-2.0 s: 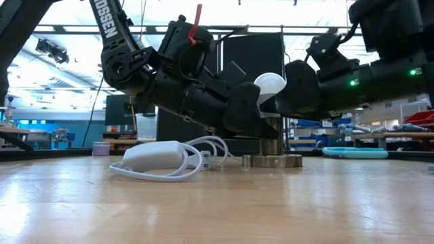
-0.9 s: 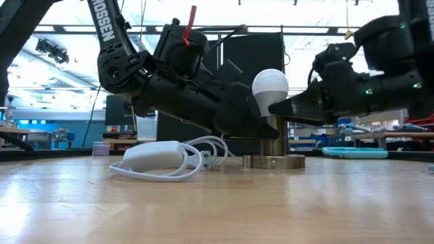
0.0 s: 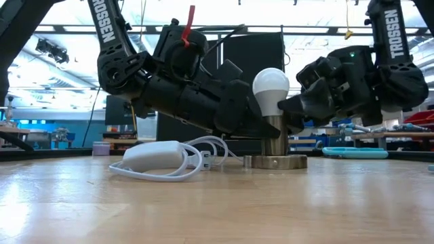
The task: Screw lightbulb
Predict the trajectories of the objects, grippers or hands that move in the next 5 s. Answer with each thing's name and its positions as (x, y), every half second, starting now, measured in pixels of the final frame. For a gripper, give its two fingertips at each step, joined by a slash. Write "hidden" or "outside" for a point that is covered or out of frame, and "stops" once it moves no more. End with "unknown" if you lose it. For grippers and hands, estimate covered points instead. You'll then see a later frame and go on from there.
robot's right gripper: (279, 111)/(268, 120) (285, 119)/(281, 129) (262, 105)/(274, 112) (262, 107)/(272, 110) (266, 115)/(273, 117) (270, 117)/(266, 119) (276, 110)/(265, 115) (275, 118)/(262, 129) (301, 114)/(292, 125) (313, 102)/(307, 114) (314, 118)/(312, 129)

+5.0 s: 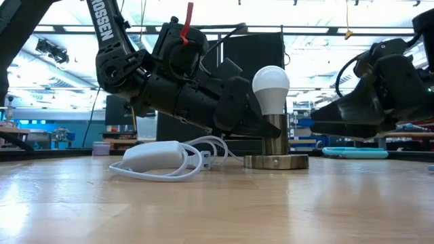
robot's right gripper: (314, 118)/(312, 129) (303, 113)/(307, 123) (298, 117)/(304, 125) (281, 114)/(292, 119) (266, 113)/(276, 114) (266, 117)/(274, 118) (274, 118)/(271, 121) (286, 111)/(274, 117) (280, 121)/(268, 132) (273, 117)/(274, 123) (256, 109)/(266, 114)

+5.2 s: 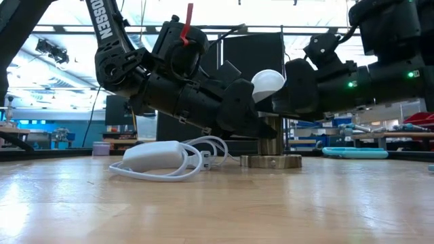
white power cord with switch: (170, 159) (170, 159) (169, 159) (159, 162) stops
robot's left gripper: (264, 137)/(273, 134) (264, 137)/(274, 134) (266, 137)/(275, 135) (269, 140)/(277, 138) (268, 138)/(277, 136) (259, 139)/(271, 139) (266, 129)/(280, 128) (263, 134)/(275, 134) (261, 138)/(272, 139) stops
robot's right gripper: (257, 108)/(268, 112) (257, 113)/(267, 115) (257, 116)/(263, 118) (264, 118)/(260, 120) (263, 125)/(258, 128) (255, 113)/(259, 119) (251, 104)/(258, 111) (252, 105)/(258, 113) (260, 106)/(271, 112) (263, 113)/(276, 115) (275, 111)/(284, 115)

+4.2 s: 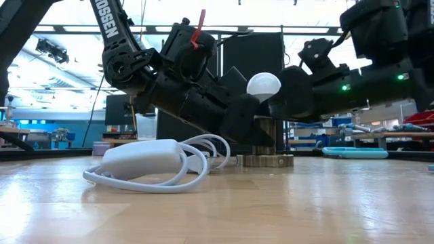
robot's right gripper: (255, 111)/(267, 115) (280, 113)/(294, 113) (262, 112)/(272, 115) (282, 123)/(293, 124) (262, 114)/(271, 117) (298, 128)/(308, 129) (275, 110)/(283, 114) (251, 111)/(259, 114) (249, 113)/(257, 116) stops

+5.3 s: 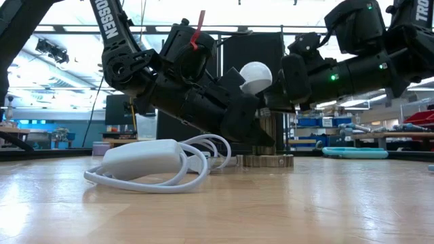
white light bulb: (258, 87) (284, 105) (308, 121) (317, 132) (326, 143) (329, 148) (332, 148) (335, 148) (336, 148) (330, 148) (329, 148)
metal lamp base with socket: (264, 145) (260, 145) (256, 145) (252, 145) (247, 144) (243, 144) stops
robot's left gripper: (261, 139)/(272, 139) (257, 141)/(268, 142) (252, 142)/(262, 143) (247, 142)/(256, 143) (245, 145)/(256, 147) (234, 123)/(244, 122) (214, 50)/(209, 35) (160, 49)/(141, 31) (122, 85)/(90, 67) (120, 91)/(89, 74) (120, 76)/(89, 55)
robot's right gripper: (249, 104)/(253, 107) (274, 105)/(279, 106) (308, 135)/(313, 138) (329, 147)/(334, 149) (336, 159)/(342, 160) (326, 126)/(332, 132) (332, 76)/(333, 84) (356, 85)/(350, 92) (370, 92)/(360, 101) (389, 90)/(369, 102) (400, 58)/(375, 80)

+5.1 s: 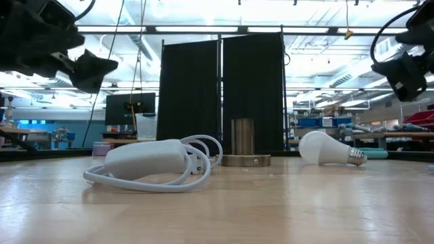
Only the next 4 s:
robot's left gripper: (118, 66)/(86, 42) (103, 83)/(69, 65) (97, 74)/(62, 55) (96, 68)/(61, 46) (95, 56)/(59, 31) (94, 52)/(59, 27) (95, 50)/(59, 23) stops
robot's right gripper: (399, 42)/(374, 68) (378, 28)/(361, 55) (343, 70)/(342, 85) (335, 74)/(343, 86) (344, 77)/(355, 88) (341, 76)/(352, 87) stops

